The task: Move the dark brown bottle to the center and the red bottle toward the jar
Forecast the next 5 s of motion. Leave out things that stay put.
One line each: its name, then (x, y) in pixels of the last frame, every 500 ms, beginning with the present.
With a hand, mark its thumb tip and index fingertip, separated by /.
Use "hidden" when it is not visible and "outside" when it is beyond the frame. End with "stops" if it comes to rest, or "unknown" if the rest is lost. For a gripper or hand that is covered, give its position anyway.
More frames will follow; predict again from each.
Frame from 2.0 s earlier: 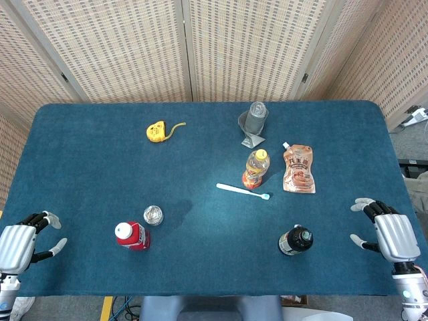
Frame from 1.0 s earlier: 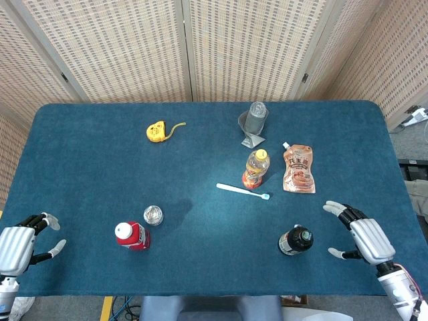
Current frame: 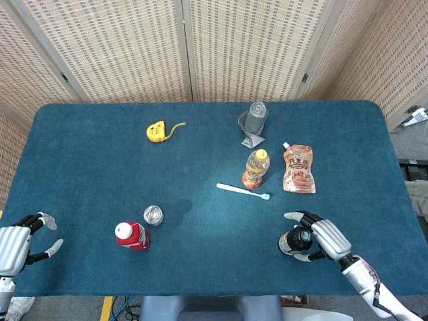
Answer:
dark brown bottle: (295, 241) (292, 236) (270, 221) (244, 208) (226, 198) (215, 193) (208, 192) (206, 194) stops
left robot hand: (62, 240)/(56, 228) (61, 240)/(54, 228) (58, 238)/(51, 227) (53, 236)/(46, 225) (52, 236)/(45, 225) (51, 236)/(44, 225) (50, 236)/(43, 226) (51, 237)/(44, 226) (54, 238)/(47, 227) (56, 238)/(50, 227) (63, 239)/(57, 227)
right robot hand: (294, 255)/(284, 215) (288, 249)/(284, 223) (265, 235)/(259, 210) (240, 222)/(234, 197) (223, 212)/(217, 187) (212, 207)/(207, 182) (205, 206)/(198, 177) (208, 207)/(194, 169) (217, 207)/(199, 167) (248, 213)/(234, 178) (292, 231)/(285, 207)

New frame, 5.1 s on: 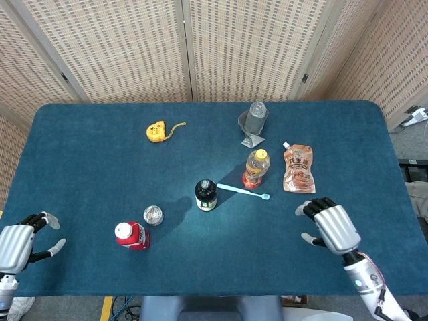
red bottle with white cap: (133, 236) (133, 236) (133, 236) (133, 236) (133, 236) (133, 236) (136, 235) (146, 237) (151, 235) (151, 229) (150, 225)
left robot hand: (65, 239)/(58, 227) (78, 241)/(75, 218) (96, 246)/(92, 207) (111, 252)/(108, 210) (123, 253)/(123, 213) (131, 252)/(133, 220) (136, 247)/(134, 221) (146, 249)/(144, 221) (151, 247)/(148, 218) (152, 240)/(148, 212) (152, 236)/(148, 208)
right robot hand: (302, 235)/(296, 213) (329, 246)/(327, 226) (341, 251)/(341, 231) (343, 251)/(343, 232) stops

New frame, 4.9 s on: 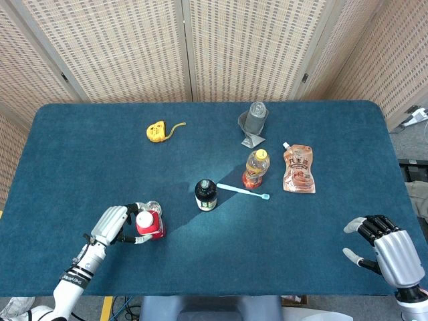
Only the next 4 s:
left robot hand: (152, 236)/(148, 208) (150, 235)/(146, 207) (150, 235)/(145, 207) (149, 234)/(146, 204) (146, 234)/(146, 198) (131, 238)/(128, 195) (100, 240)/(94, 197) (78, 244)/(72, 205) (75, 247)/(71, 211)
right robot hand: (344, 249)/(344, 231) (344, 249)/(344, 229) (344, 248)/(344, 229) (344, 247)/(345, 228) (344, 247)/(345, 227) (346, 245)/(346, 225) (358, 239)/(361, 219) (375, 234)/(380, 213) (375, 233)/(379, 213)

